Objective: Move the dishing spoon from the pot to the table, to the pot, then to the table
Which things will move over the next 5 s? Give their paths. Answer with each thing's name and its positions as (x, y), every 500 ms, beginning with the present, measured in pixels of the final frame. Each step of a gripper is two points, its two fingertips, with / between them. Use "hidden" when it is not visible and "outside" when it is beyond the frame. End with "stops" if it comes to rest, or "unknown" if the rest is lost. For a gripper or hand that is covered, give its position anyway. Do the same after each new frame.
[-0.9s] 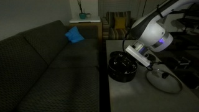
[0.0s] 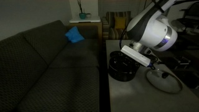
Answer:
gripper: (127, 75)/(115, 67) (130, 76)/(117, 69) (130, 76)/(116, 70) (126, 82)/(112, 78) (127, 80)/(113, 76) (129, 76)/(116, 72) (128, 78)/(116, 74) (123, 76)/(117, 74) (122, 76)/(118, 74) stops

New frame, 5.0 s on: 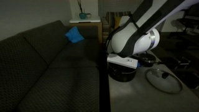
black dishing spoon: (120, 70) (122, 69) (125, 65) (130, 64) (141, 73) (140, 81) (138, 89) (140, 95) (140, 96) (143, 95) (144, 95)
gripper: (120, 75)/(117, 74) (124, 73)/(120, 72) (132, 69)/(128, 68) (137, 68)/(132, 67) (143, 78)/(138, 77) (140, 88)/(134, 86) (138, 98)/(133, 96) (141, 105)/(135, 104) (141, 106)/(136, 104) (142, 102)/(130, 98) (140, 93)/(125, 87)

